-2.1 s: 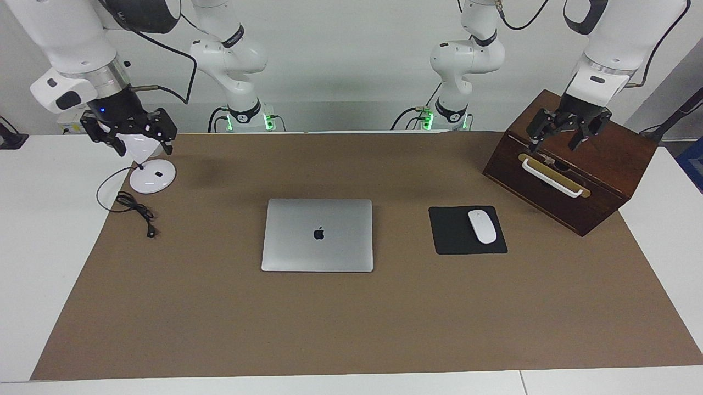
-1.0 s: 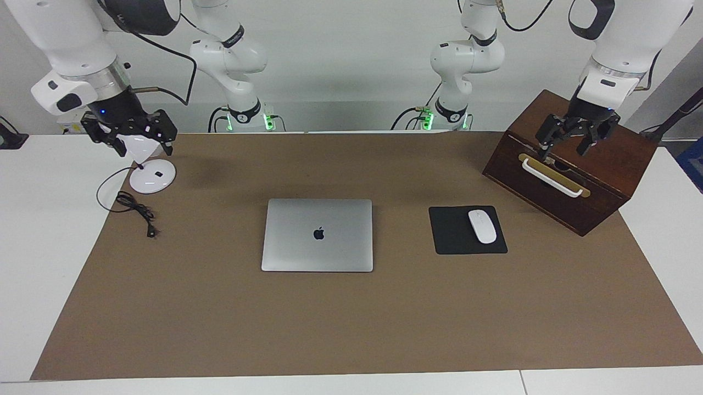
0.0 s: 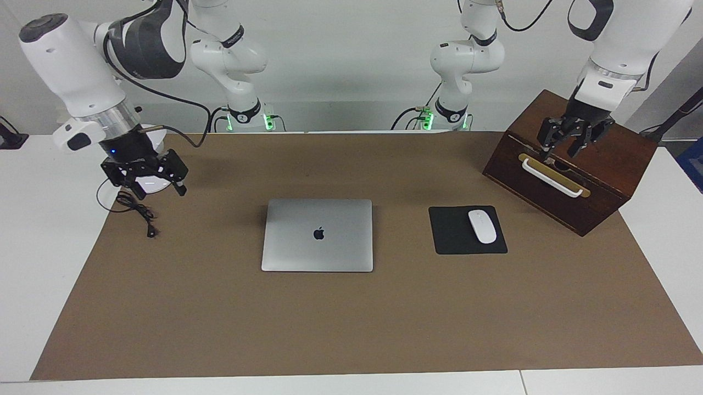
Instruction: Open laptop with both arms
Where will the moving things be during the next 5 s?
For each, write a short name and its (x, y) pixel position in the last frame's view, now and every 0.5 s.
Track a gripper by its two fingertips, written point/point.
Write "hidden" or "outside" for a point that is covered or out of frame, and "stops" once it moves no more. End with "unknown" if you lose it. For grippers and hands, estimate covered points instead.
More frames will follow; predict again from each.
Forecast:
robot's left gripper: (545, 156)/(570, 154) (536, 157)/(536, 157) (481, 175)/(482, 175) (439, 168)/(439, 169) (402, 172)/(403, 172) (380, 188)/(381, 188) (372, 194)/(372, 194) (367, 203)/(367, 203) (364, 210)/(364, 210) stops
robot's right gripper: (146, 198)/(183, 194) (185, 212)/(211, 211) (239, 203)/(256, 204) (268, 189)/(278, 196) (285, 185)/(293, 194) (295, 186)/(302, 194) (300, 191)/(308, 200) (300, 193)/(308, 202) (301, 196)/(310, 206) stops

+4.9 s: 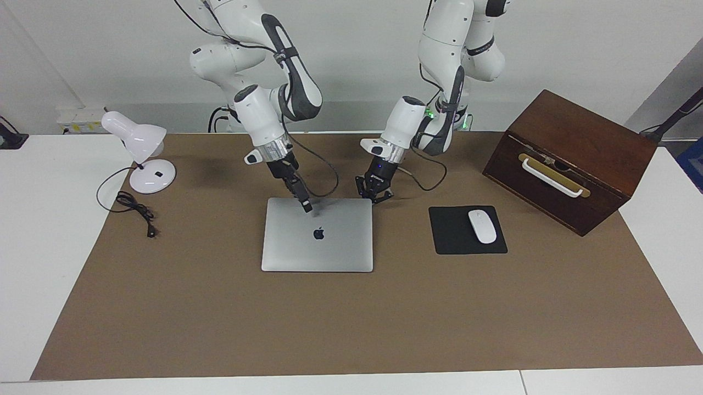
robot's left gripper: (363, 212)/(363, 212) (363, 212)/(363, 212) (363, 212)/(363, 212) (363, 213)/(363, 213) (363, 214)/(363, 214) (363, 214)/(363, 214) (363, 214)/(363, 214) (370, 219)/(370, 219) (384, 219)/(385, 219) (411, 201)/(412, 201) (453, 177)/(477, 181)
robot's right gripper: (300, 201)/(309, 211) (300, 202)/(309, 211) (302, 207)/(310, 216) (300, 221)/(310, 227) (287, 237)/(301, 242) (279, 248)/(296, 251) (297, 234)/(312, 240) (288, 213)/(307, 216) (228, 212)/(258, 213) (174, 174)/(212, 177) (137, 144)/(178, 147)

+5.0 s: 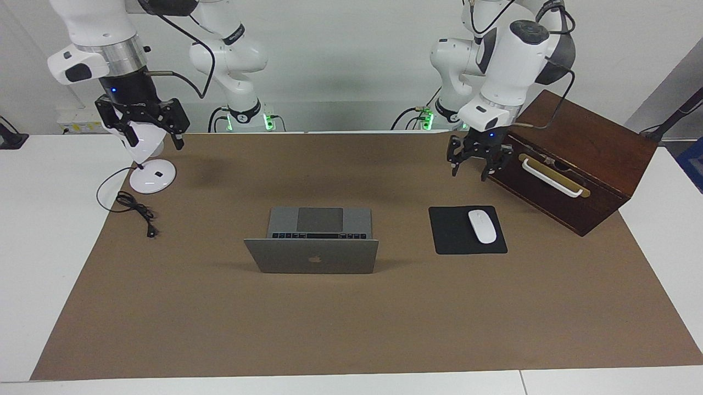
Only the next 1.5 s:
robot's left gripper: (455, 175)/(480, 179) (502, 156)/(536, 157) (533, 148)/(567, 145) (538, 143)/(574, 141)
robot's right gripper: (136, 144)/(178, 147) (138, 152)/(181, 154) (141, 154)/(184, 155) (145, 156)/(188, 156)

